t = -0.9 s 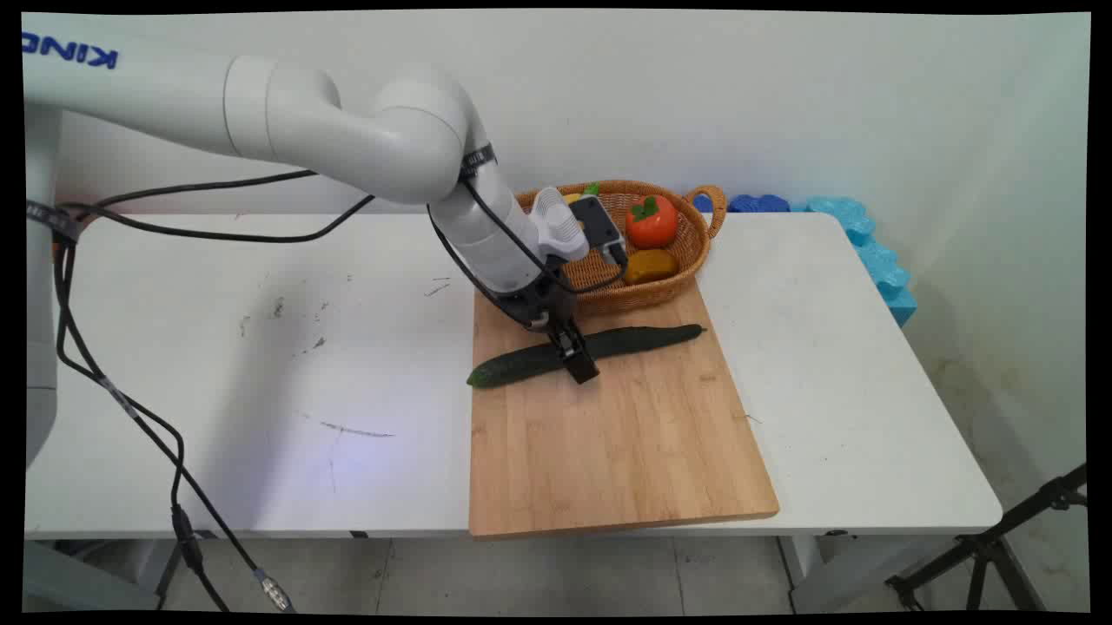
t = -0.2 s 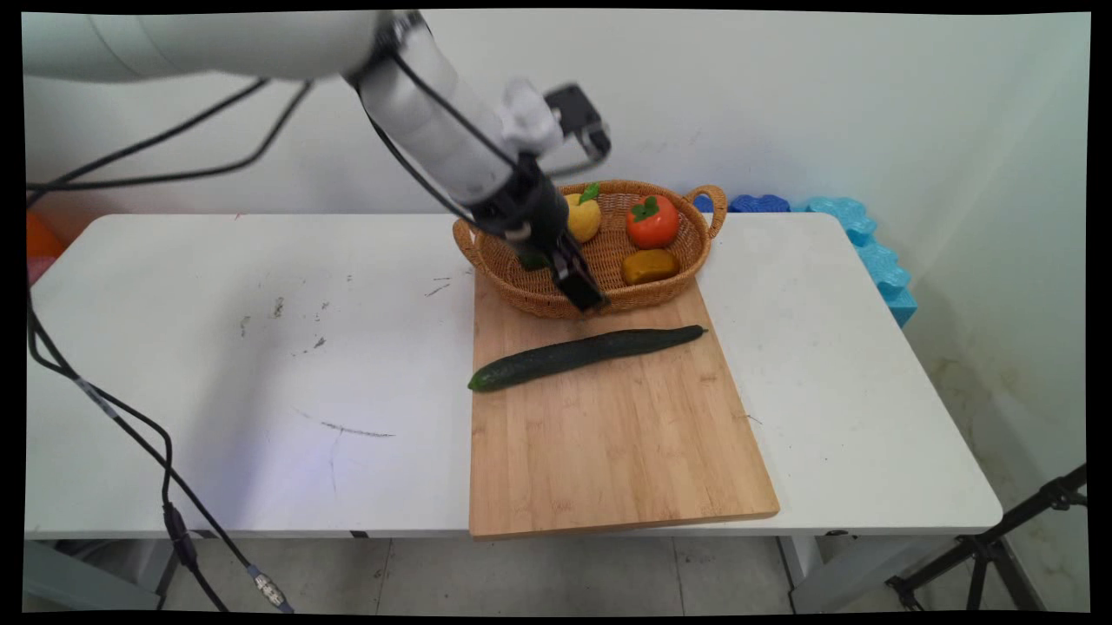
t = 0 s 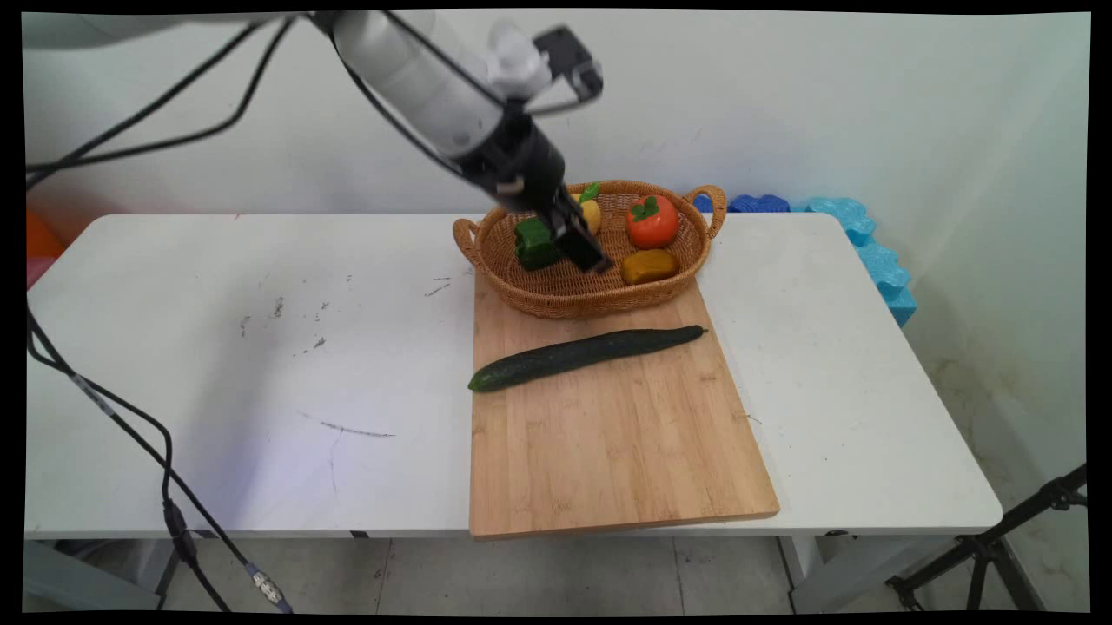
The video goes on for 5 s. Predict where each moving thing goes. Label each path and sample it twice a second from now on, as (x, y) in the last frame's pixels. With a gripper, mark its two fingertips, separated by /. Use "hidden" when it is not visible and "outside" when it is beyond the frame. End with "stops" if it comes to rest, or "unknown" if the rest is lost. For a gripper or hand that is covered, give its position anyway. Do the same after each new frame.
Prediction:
brown toy potato: (650, 266) (650, 266) (650, 266) (650, 266) (650, 266) (650, 266) (643, 262) (651, 217) (656, 248) (660, 284) (664, 316)
black robot gripper: (592, 267)/(605, 264) (619, 183)/(629, 187) (645, 175)/(650, 181) (658, 215)/(654, 215) (663, 244)/(655, 235) (667, 269)/(657, 251) (657, 260)/(652, 252) (665, 215)/(656, 211) (667, 251)/(659, 241) (669, 292)/(662, 277) (671, 328)/(664, 307)

